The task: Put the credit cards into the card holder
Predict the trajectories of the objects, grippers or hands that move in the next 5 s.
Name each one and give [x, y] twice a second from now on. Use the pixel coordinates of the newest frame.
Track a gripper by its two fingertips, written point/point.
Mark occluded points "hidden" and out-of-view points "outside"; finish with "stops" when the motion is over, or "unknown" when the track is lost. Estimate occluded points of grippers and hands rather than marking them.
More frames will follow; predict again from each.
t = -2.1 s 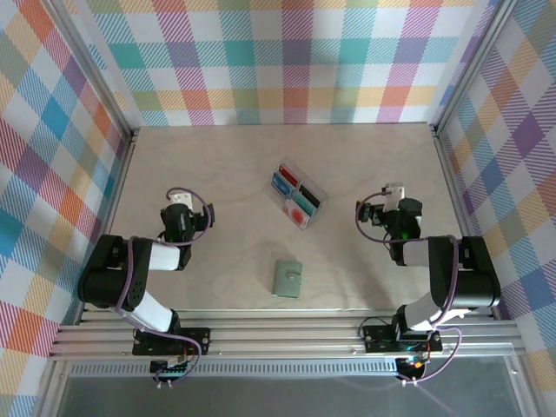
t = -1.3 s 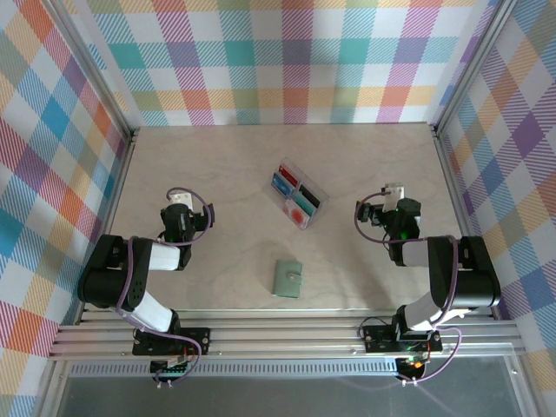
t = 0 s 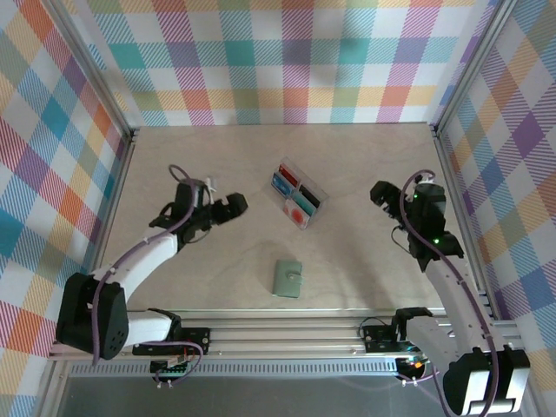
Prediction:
green card holder wallet: [288, 279] [288, 279] [288, 279] [289, 276] [290, 272] [289, 270] stops
robot's left gripper: [222, 213]/[244, 203] [266, 258]/[276, 257] [273, 270]/[280, 271] [275, 273]/[277, 273] [276, 266]/[277, 266] stops
robot's right gripper: [378, 186]/[398, 200] [324, 256]/[336, 259] [303, 278]/[315, 279] [300, 273]/[300, 273] [296, 253]/[305, 253] [289, 264]/[296, 264] [284, 267]/[296, 265] [286, 265]/[291, 264] [295, 265]/[295, 265] [320, 264]/[332, 265] [298, 257]/[309, 257]

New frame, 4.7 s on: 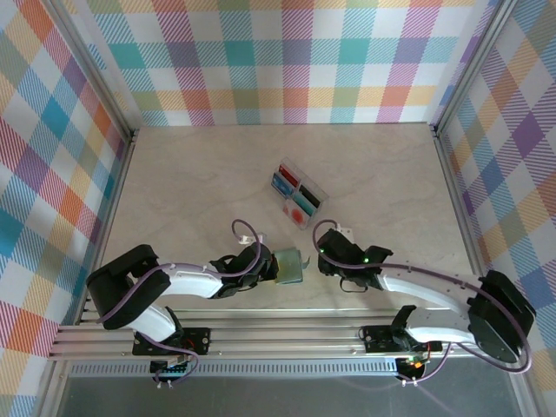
robot's right gripper: [324, 259]/[334, 259] [286, 262]/[297, 261] [290, 264]/[299, 264] [290, 266]/[299, 267] [291, 264]/[296, 264] [291, 263]/[299, 262] [289, 264]/[299, 263] [290, 264]/[298, 263] [292, 264]/[296, 263] [283, 263]/[289, 262] [285, 263]/[292, 262]

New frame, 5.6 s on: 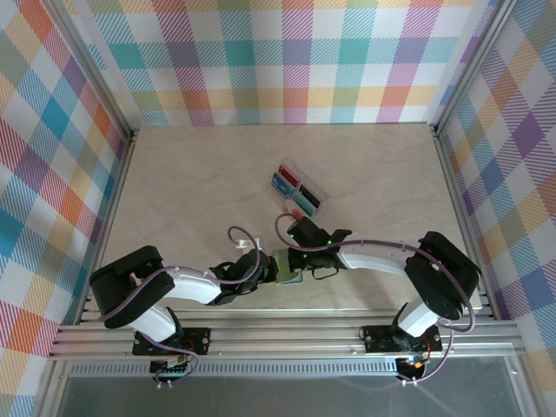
green card holder wallet: [288, 266] [295, 266] [302, 267] [305, 267] [302, 266] [299, 266] stops
robot's left gripper: [274, 264]/[274, 264] [292, 267]/[292, 267] [289, 267]/[297, 267] [253, 271]/[265, 269] [241, 270]/[254, 268] [247, 258]/[259, 256] [267, 252]/[269, 251] [270, 257]/[271, 256] [268, 254]/[270, 253] [270, 261]/[271, 261] [271, 261]/[271, 261]
robot's right gripper: [292, 263]/[293, 263] [303, 259]/[303, 259] [298, 259]/[298, 259] [286, 257]/[288, 257] [270, 267]/[284, 263] [268, 273]/[284, 271] [279, 272]/[283, 272] [283, 268]/[283, 268] [281, 259]/[281, 259] [281, 258]/[281, 258] [282, 242]/[296, 244]

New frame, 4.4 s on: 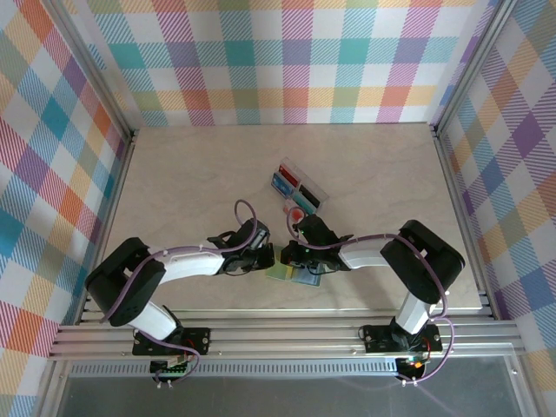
robot's left gripper: [270, 259]/[271, 259] [271, 261]/[271, 261] [270, 261]/[271, 261] [271, 261]/[271, 261] [271, 262]/[271, 262] [270, 262]/[270, 262] [270, 262]/[270, 262] [270, 262]/[270, 262] [269, 263]/[269, 263] [259, 264]/[263, 263] [249, 258]/[256, 256]
robot's right gripper: [281, 259]/[281, 259] [278, 244]/[292, 246] [304, 249]/[312, 249] [305, 259]/[315, 258] [307, 258]/[310, 258] [294, 264]/[294, 264] [280, 274]/[290, 273] [278, 274]/[292, 273] [280, 274]/[294, 274] [273, 266]/[288, 265] [279, 252]/[294, 252]

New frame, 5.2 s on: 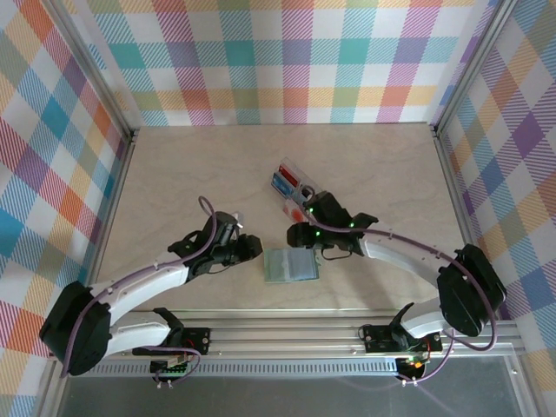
black credit card: [309, 196] [309, 196] [309, 197] [303, 201] [300, 205] [300, 205] [300, 205] [299, 205] stops
robot's left gripper: [253, 249]/[260, 247] [273, 213]/[278, 210] [275, 203]/[280, 200] [275, 202]/[280, 199] [272, 201]/[277, 198] [273, 198]/[278, 195] [280, 202]/[284, 199] stops
robot's right gripper: [290, 237]/[304, 238] [316, 185]/[333, 190] [311, 187]/[326, 193] [306, 196]/[320, 201] [305, 207]/[322, 210] [294, 197]/[309, 198] [292, 205]/[307, 205] [290, 208]/[307, 206] [286, 209]/[302, 208] [287, 207]/[300, 206] [291, 206]/[297, 206]

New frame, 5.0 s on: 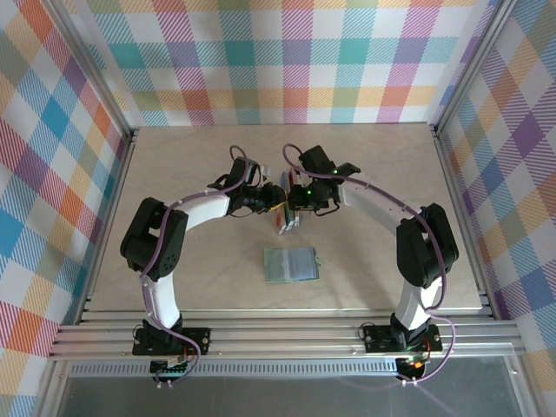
black credit card: [295, 207] [295, 207] [300, 200] [303, 195] [304, 195] [306, 198] [300, 201] [298, 202] [309, 195] [325, 221] [308, 253]
robot's left gripper: [283, 203]/[287, 200] [283, 203]/[287, 200] [282, 200]/[286, 198] [277, 197]/[282, 194] [275, 203]/[282, 199] [276, 205]/[283, 202] [277, 208]/[283, 205] [277, 208]/[283, 205] [275, 217]/[281, 215] [283, 247]/[288, 246] [272, 257]/[277, 256]
robot's right gripper: [291, 206]/[297, 206] [296, 204]/[298, 204] [302, 199]/[302, 199] [308, 195]/[308, 195] [307, 196]/[307, 196] [313, 198]/[313, 198] [310, 202]/[310, 202] [304, 202]/[304, 202] [317, 189]/[317, 189] [330, 225]/[330, 225] [315, 255]/[315, 255]

